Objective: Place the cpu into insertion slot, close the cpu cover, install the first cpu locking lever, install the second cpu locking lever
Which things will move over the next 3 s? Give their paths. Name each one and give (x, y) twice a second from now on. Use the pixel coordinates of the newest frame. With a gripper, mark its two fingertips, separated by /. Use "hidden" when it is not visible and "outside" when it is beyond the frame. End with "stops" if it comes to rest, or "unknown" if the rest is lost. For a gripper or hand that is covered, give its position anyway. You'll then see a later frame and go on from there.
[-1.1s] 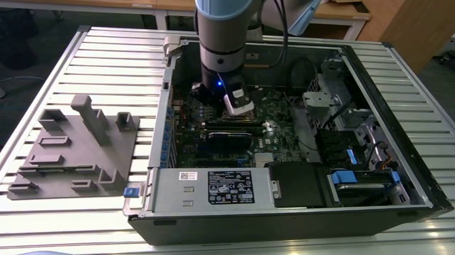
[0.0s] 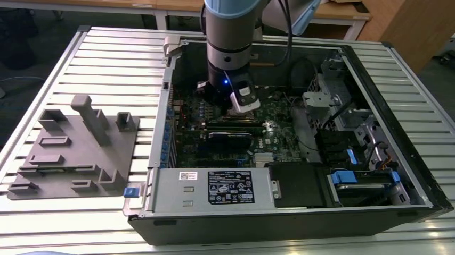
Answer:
gripper: (224, 112)/(224, 112) (228, 112)/(228, 112) (231, 110)/(230, 110) (232, 108)/(232, 108) (236, 106)/(235, 106) (239, 106)/(238, 106) (241, 106)/(241, 106)

